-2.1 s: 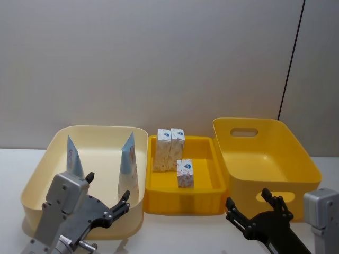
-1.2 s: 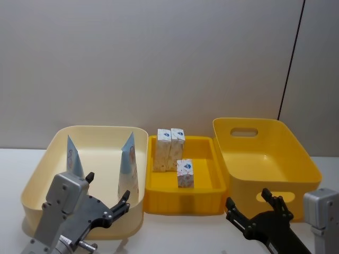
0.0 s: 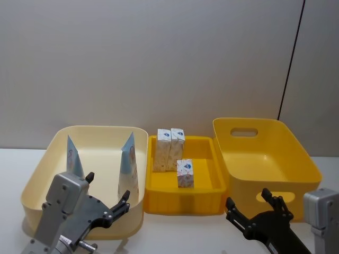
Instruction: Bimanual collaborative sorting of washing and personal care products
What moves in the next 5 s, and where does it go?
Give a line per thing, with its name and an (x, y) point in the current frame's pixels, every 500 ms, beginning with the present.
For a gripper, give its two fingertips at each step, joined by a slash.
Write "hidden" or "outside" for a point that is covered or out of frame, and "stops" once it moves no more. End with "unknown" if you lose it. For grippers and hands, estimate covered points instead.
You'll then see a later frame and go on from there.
robot's right gripper: (228, 200)/(263, 190) (228, 200)/(263, 190) (228, 200)/(263, 190) (229, 197)/(265, 189) (232, 182)/(269, 182) (216, 157)/(253, 156) (193, 154)/(228, 148) (184, 157)/(218, 151) (176, 165)/(208, 158) (170, 170)/(202, 162) (165, 173)/(196, 166)

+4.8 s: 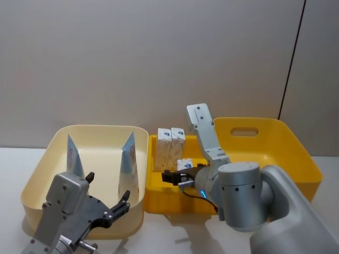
red-patterned white tissue pack: (185, 179) (185, 179) (181, 179) (180, 175) (180, 168) (181, 162) (204, 124) (228, 86) (248, 77) (264, 88) (262, 106)
robot's right gripper: (167, 173)/(198, 165) (163, 173)/(194, 166) (167, 172)/(187, 167) (169, 171)/(184, 168) (170, 171)/(184, 168) (170, 151)/(185, 148) (178, 112)/(192, 110) (210, 70)/(226, 69) (252, 58)/(268, 56) (256, 78)/(271, 77) (254, 94)/(269, 94)

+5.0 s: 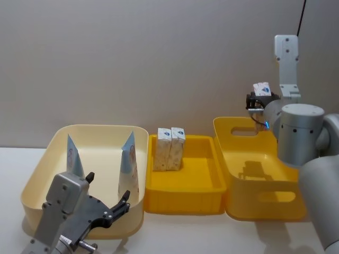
red-patterned white tissue pack: (262, 106) (264, 169) (267, 172) stops
robot's left gripper: (92, 173)/(126, 191) (92, 173)/(126, 191) (92, 173)/(126, 191) (97, 168)/(131, 187) (105, 164)/(138, 184) (108, 156)/(140, 176) (110, 150)/(141, 169) (112, 148)/(142, 166) (117, 145)/(146, 162) (125, 147)/(143, 158) (131, 151)/(137, 155)
robot's right gripper: (254, 94)/(269, 94) (248, 100)/(274, 100) (245, 102)/(278, 102) stops

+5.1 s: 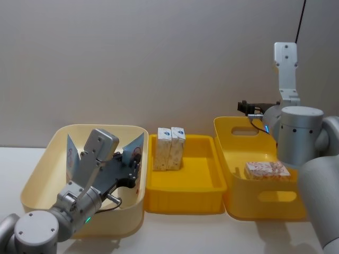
blue and white cleanser tube: (131, 171) (131, 170) (133, 149) (136, 96) (138, 55) (139, 58) (139, 62) (140, 66) (141, 67) (141, 71) (142, 76)
robot's left gripper: (131, 151)/(137, 155) (131, 151)/(137, 154) (135, 128)/(141, 132) (138, 72)/(145, 77) (137, 33)/(144, 38) (132, 36)/(139, 40) (134, 42)/(141, 45) (136, 45)/(142, 48) (137, 46)/(144, 49) (137, 49)/(144, 53) (138, 56)/(144, 59)
robot's right gripper: (245, 103)/(278, 102) (245, 103)/(277, 102) (245, 103)/(277, 102) (245, 103)/(277, 102) (236, 98)/(268, 95) (217, 93)/(249, 84) (200, 95)/(230, 82) (181, 106)/(208, 88) (163, 119)/(185, 98) (156, 118)/(175, 95) (154, 117)/(175, 93)

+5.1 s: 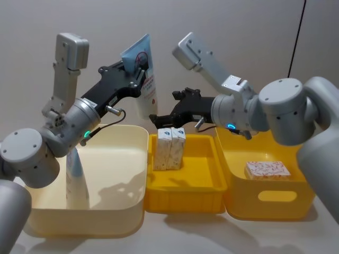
blue and white cleanser tube: (142, 77) (144, 79) (145, 80) (145, 80) (142, 80) (141, 81) (141, 81) (148, 78) (161, 72) (191, 61) (229, 59)
robot's left gripper: (138, 57)/(144, 60) (140, 59)/(146, 62) (142, 61)/(148, 64) (142, 62)/(148, 65) (141, 62)/(147, 65) (141, 62)/(147, 65) (139, 60)/(152, 66) (132, 56)/(159, 69) stops
robot's right gripper: (152, 118)/(173, 94) (145, 119)/(166, 95) (136, 116)/(157, 92) (128, 116)/(149, 93) (128, 113)/(143, 97) (128, 112)/(141, 97) (127, 112)/(141, 97) (127, 112)/(141, 97) (144, 101)/(158, 87) (177, 84)/(193, 72) (221, 79)/(238, 67)

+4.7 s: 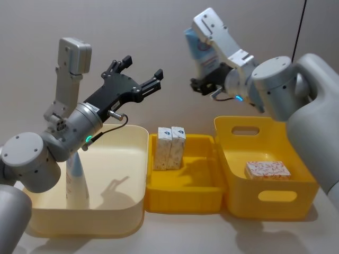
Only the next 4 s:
blue and white cleanser tube: (205, 57) (245, 61) (257, 76) (269, 90) (276, 115) (272, 133) (271, 135) stops
robot's right gripper: (194, 80)/(210, 68) (235, 86)/(252, 73) (248, 116)/(264, 105) (258, 128)/(275, 120) (264, 124)/(286, 114) (264, 123)/(291, 112) stops

